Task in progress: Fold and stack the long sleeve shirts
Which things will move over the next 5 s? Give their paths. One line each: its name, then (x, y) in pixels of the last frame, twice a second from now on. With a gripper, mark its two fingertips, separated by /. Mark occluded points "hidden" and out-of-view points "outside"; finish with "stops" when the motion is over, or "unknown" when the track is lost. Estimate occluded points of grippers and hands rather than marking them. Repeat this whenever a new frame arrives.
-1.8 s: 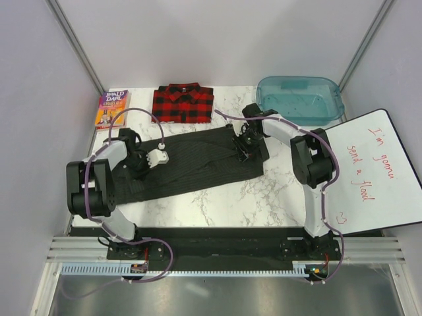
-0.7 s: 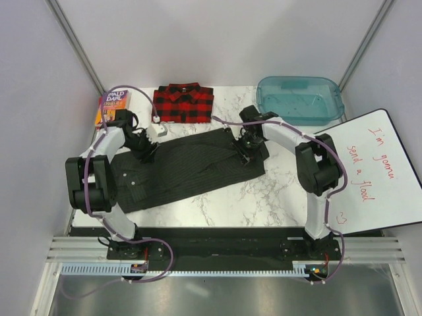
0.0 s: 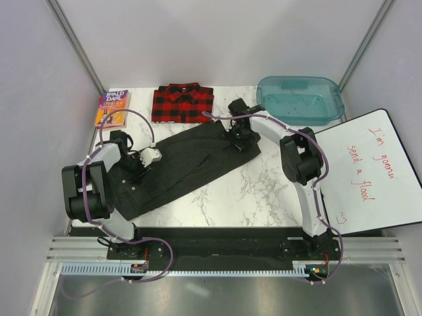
dark pinstriped shirt: (179, 171) (199, 172) (210, 176) (219, 179) (225, 177) (226, 176) (226, 176) (226, 176) (226, 176) (226, 179) (226, 182)
robot's left gripper: (137, 177)/(140, 183) (168, 188)/(168, 195) (189, 202)/(188, 208) (213, 212)/(212, 217) (225, 207)/(224, 215) (203, 191)/(199, 213) (188, 215)/(180, 235) (195, 223)/(184, 242) (201, 226)/(189, 243) (196, 237)/(196, 237) (196, 243)/(196, 243)
robot's right gripper: (238, 152)/(240, 149) (255, 138)/(257, 135) (257, 134)/(259, 131) (251, 129)/(253, 127) (239, 123)/(241, 120) (240, 139)/(251, 120) (249, 225)/(244, 202) (254, 246)/(240, 227) (259, 246)/(248, 234) (253, 241)/(253, 241) (247, 243)/(247, 243)

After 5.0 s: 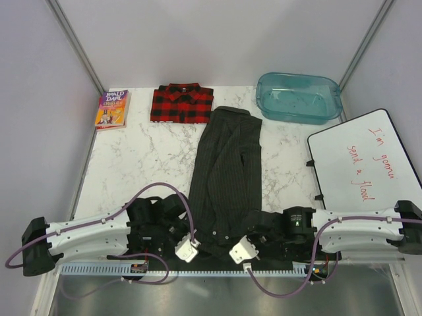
dark pinstriped shirt: (226, 182) (227, 174) (228, 162) (228, 156) (228, 155) (228, 155) (228, 154) (227, 158) (226, 168) stops
robot's left gripper: (197, 243)/(197, 243) (201, 217)/(201, 217) (210, 171)/(210, 171) (210, 156)/(210, 156) (208, 152)/(208, 155) (191, 138)/(194, 146) (212, 171)/(216, 171) (205, 171)/(211, 169) (199, 172)/(205, 173) (198, 168)/(205, 171) (200, 170)/(200, 170)
robot's right gripper: (247, 243)/(247, 243) (245, 217)/(245, 217) (251, 172)/(251, 172) (255, 164)/(255, 164) (255, 163)/(255, 157) (252, 153)/(254, 147) (232, 176)/(233, 176) (234, 176)/(237, 176) (236, 185)/(239, 181) (241, 175)/(247, 170) (245, 157)/(251, 153)

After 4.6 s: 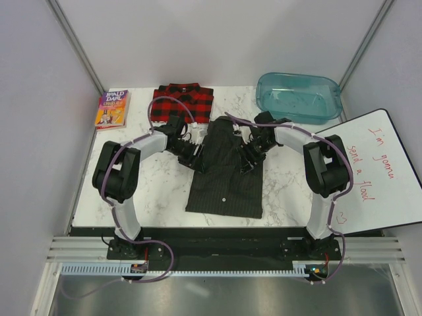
dark pinstriped shirt: (226, 169) (226, 168) (226, 167) (225, 175) (225, 180) (226, 176) (226, 172) stops
robot's left gripper: (198, 169)/(205, 172) (199, 168)/(199, 168) (202, 148)/(206, 150) (208, 171)/(209, 171) (208, 150)/(210, 151) (202, 143)/(204, 144) (196, 140)/(203, 141) (228, 194)/(232, 198) (226, 200)/(232, 197) (222, 196)/(227, 196) (216, 193)/(224, 197)
robot's right gripper: (241, 173)/(247, 168) (249, 152)/(254, 148) (248, 145)/(254, 142) (248, 151)/(253, 147) (248, 155)/(253, 149) (249, 143)/(253, 138) (243, 138)/(252, 128) (239, 175)/(249, 175) (236, 191)/(243, 197) (245, 171)/(248, 170) (256, 181)/(259, 180)

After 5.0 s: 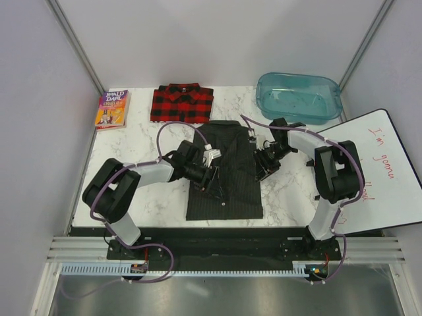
robot's left gripper: (217, 193)/(224, 197) (216, 194)/(224, 198) (217, 195)/(224, 198) (217, 195)/(225, 198) (217, 195)/(224, 198) (210, 184)/(217, 187) (214, 207)/(217, 211) (203, 204)/(209, 200) (210, 179)/(216, 196) (214, 203)/(213, 218) (222, 205)/(221, 215)
robot's right gripper: (256, 181)/(259, 179) (255, 183)/(260, 181) (255, 183)/(261, 180) (258, 182)/(259, 182) (256, 174)/(256, 174) (253, 169)/(258, 167) (238, 205)/(242, 201) (238, 208)/(244, 211) (229, 173)/(231, 172) (223, 181)/(225, 180) (223, 181)/(224, 180)

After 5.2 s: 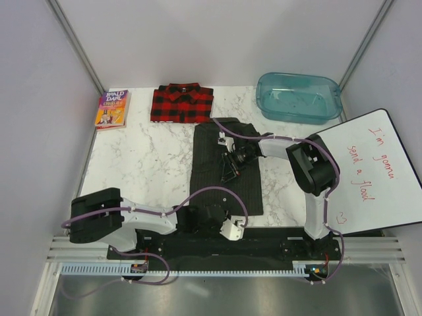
dark pinstriped shirt: (226, 168) (228, 193) (228, 194) (228, 192) (228, 185) (227, 180) (226, 179) (226, 178) (226, 178) (225, 172) (225, 169)
robot's left gripper: (220, 211)/(220, 211) (220, 232)/(220, 232) (221, 217)/(221, 217) (222, 176)/(222, 176) (220, 165)/(220, 165) (220, 156)/(220, 156) (204, 133)/(207, 143) (193, 143)/(202, 148) (197, 156)/(197, 156) (190, 146)/(194, 145) (184, 170)/(190, 165)
robot's right gripper: (222, 182)/(223, 182) (214, 160)/(219, 155) (224, 155)/(227, 152) (227, 160)/(227, 159) (226, 160)/(226, 160) (227, 158)/(227, 158) (234, 139)/(239, 134) (246, 151)/(252, 145) (252, 154)/(252, 154) (251, 147)/(251, 147) (250, 137)/(255, 135)

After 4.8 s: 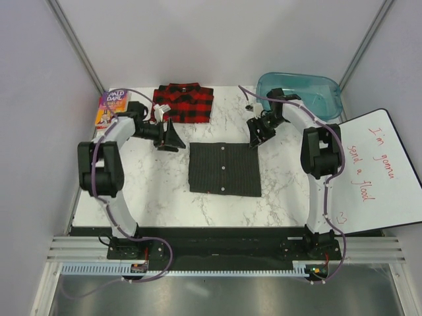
dark pinstriped shirt: (225, 169) (225, 169) (223, 167) (221, 163) (221, 163) (221, 163) (221, 163) (217, 175) (215, 183) (216, 181) (217, 178)
robot's left gripper: (179, 151)/(186, 147) (189, 177)/(195, 172) (198, 189)/(199, 188) (187, 178)/(193, 175) (199, 176)/(204, 175) (192, 187)/(197, 183) (207, 142)/(211, 141) (200, 182)/(204, 181) (171, 167)/(180, 161) (185, 173)/(192, 171) (192, 172)/(198, 168)
robot's right gripper: (250, 148)/(258, 144) (236, 144)/(239, 143) (234, 160)/(235, 160) (230, 154)/(234, 153) (229, 174)/(232, 174) (242, 180)/(246, 181) (233, 146)/(237, 145) (219, 151)/(222, 148) (212, 153)/(214, 148) (227, 179)/(229, 177) (230, 172)/(232, 170)

